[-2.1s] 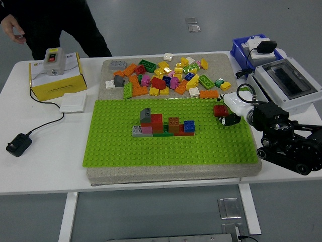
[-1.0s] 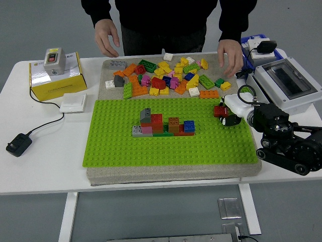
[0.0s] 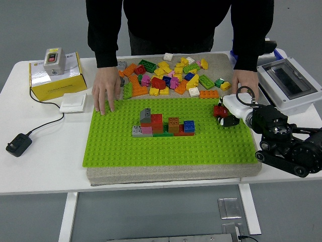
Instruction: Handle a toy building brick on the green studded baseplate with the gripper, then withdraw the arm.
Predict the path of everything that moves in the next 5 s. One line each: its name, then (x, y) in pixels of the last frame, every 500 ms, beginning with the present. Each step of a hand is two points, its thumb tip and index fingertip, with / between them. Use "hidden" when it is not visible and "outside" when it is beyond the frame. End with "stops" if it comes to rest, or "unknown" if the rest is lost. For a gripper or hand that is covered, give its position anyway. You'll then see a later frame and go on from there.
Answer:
red toy brick: (220, 111) (220, 107) (216, 115) (209, 125) (203, 128) (203, 130) stops
white and black robot hand: (218, 116)/(219, 106) (217, 111)/(219, 101) (214, 121)/(214, 109) (207, 130)/(207, 118) (201, 134)/(202, 121) (200, 135)/(200, 123) (199, 137)/(199, 124) (200, 137)/(199, 124) (200, 137)/(197, 122) (200, 135)/(194, 119) (200, 134)/(194, 118)
human hand on the left: (118, 99)/(113, 111) (117, 103)/(113, 112) (117, 105)/(112, 118) (117, 105)/(111, 128) (117, 106)/(110, 133) stops
human hand on the right: (233, 96)/(243, 104) (235, 95)/(245, 106) (233, 98)/(244, 114) (232, 104)/(243, 120) (232, 110)/(242, 125) (232, 112)/(242, 126) stops

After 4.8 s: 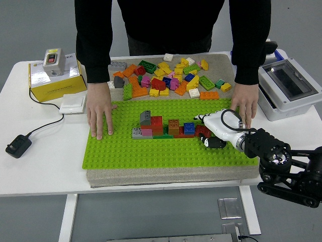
white and black robot hand: (200, 134)/(194, 118) (200, 134)/(193, 118) (194, 136)/(188, 119) (198, 135)/(192, 119) (197, 136)/(191, 120) (198, 134)/(191, 118) (215, 123)/(210, 106) (210, 126)/(205, 120) (207, 128)/(201, 127) (205, 130)/(198, 129) (205, 131)/(198, 131)
human hand on the right: (231, 113)/(242, 127) (231, 113)/(242, 127) (230, 114)/(242, 127) (230, 114)/(242, 127) (230, 114)/(242, 127) (230, 114)/(242, 127) (229, 124)/(241, 126) (230, 116)/(242, 126) stops

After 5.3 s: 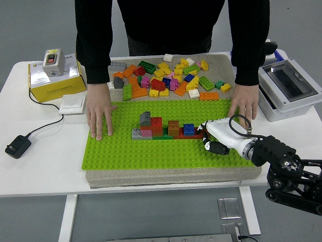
white and black robot hand: (204, 133)/(198, 132) (205, 132)/(198, 132) (207, 128)/(200, 129) (210, 125)/(203, 126) (222, 110)/(212, 111) (257, 85)/(249, 73) (307, 57)/(298, 41) (321, 53)/(314, 37) (321, 49)/(311, 34) (313, 36)/(300, 31) (307, 31)/(293, 32)
human hand on the left: (117, 107)/(110, 135) (117, 107)/(111, 135) (117, 106)/(111, 134) (117, 105)/(110, 132) (107, 72)/(100, 87) (38, 44)/(33, 51) outside outside outside outside outside
human hand on the right: (229, 116)/(242, 128) (229, 116)/(242, 128) (229, 114)/(242, 126) (229, 112)/(240, 121) (230, 91)/(246, 97) outside outside outside outside outside outside

